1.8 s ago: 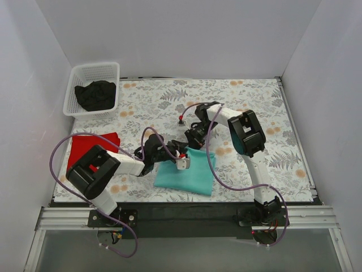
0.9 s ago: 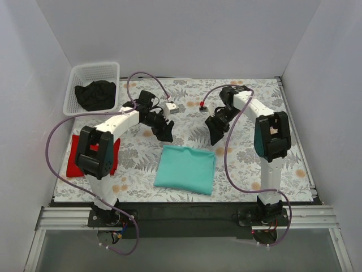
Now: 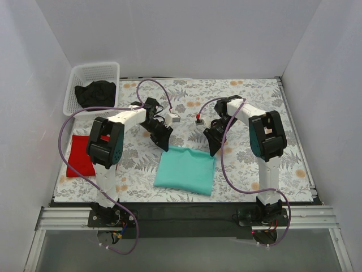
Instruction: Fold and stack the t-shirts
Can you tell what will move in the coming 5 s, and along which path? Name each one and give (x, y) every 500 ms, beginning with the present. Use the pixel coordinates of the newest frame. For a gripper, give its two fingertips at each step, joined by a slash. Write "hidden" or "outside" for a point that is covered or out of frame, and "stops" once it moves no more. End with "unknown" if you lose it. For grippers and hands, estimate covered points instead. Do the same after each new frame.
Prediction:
teal folded t-shirt: (186, 170) (186, 168) (190, 158) (190, 148) (190, 148) (190, 148) (187, 148) stops
robot's left gripper: (166, 148)/(168, 151) (165, 146)/(165, 147) (167, 142)/(168, 142) (163, 130)/(170, 133) (180, 151)/(187, 150) (177, 165)/(183, 158) (169, 146)/(177, 142) (172, 134)/(180, 128) (164, 133)/(171, 126) (138, 119)/(150, 114) (137, 149)/(150, 140)
robot's right gripper: (211, 156)/(212, 155) (216, 153)/(216, 153) (216, 142)/(216, 142) (214, 129)/(222, 121) (197, 150)/(202, 147) (200, 164)/(207, 168) (204, 147)/(210, 146) (196, 131)/(202, 131) (203, 126)/(208, 126) (189, 141)/(194, 126) (171, 166)/(171, 155)

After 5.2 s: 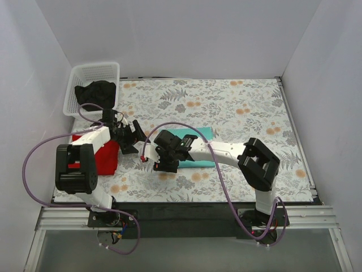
teal folded t-shirt: (187, 148) (187, 148) (187, 148) (190, 146) (189, 146) (183, 149) (163, 155) (136, 149) (116, 145) (107, 143) (103, 143)
robot's left gripper: (138, 151)/(150, 141) (139, 152)/(151, 143) (141, 155)/(152, 145) (153, 154)/(160, 141) (164, 151)/(171, 139) (164, 151)/(165, 149) (143, 152)/(144, 151) (118, 140)/(119, 140) (101, 137)/(103, 137) (96, 136)/(98, 136) (89, 135)/(91, 135)
robot's right gripper: (167, 171)/(167, 160) (163, 170)/(164, 162) (161, 165)/(161, 165) (164, 155)/(164, 155) (164, 156)/(164, 156) (157, 155)/(157, 155) (165, 159)/(168, 142) (178, 155)/(183, 138) stops

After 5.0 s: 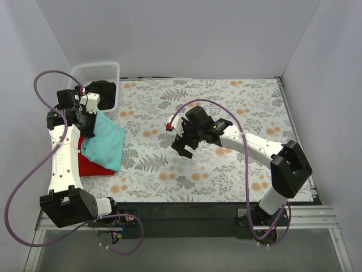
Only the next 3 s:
teal folded t-shirt: (103, 143) (100, 145) (98, 149) (96, 150) (93, 150) (91, 151) (90, 151)
robot's left gripper: (91, 134)/(93, 135) (84, 138)/(86, 139) (77, 143)/(79, 144) (75, 147)/(77, 148) (72, 149)/(74, 149) (49, 124)/(68, 128) (123, 81)/(140, 88)
robot's right gripper: (179, 154)/(185, 137) (180, 154)/(185, 137) (181, 156)/(186, 139) (182, 158)/(187, 141) (182, 158)/(187, 141) (186, 156)/(192, 140) (217, 126)/(230, 115)

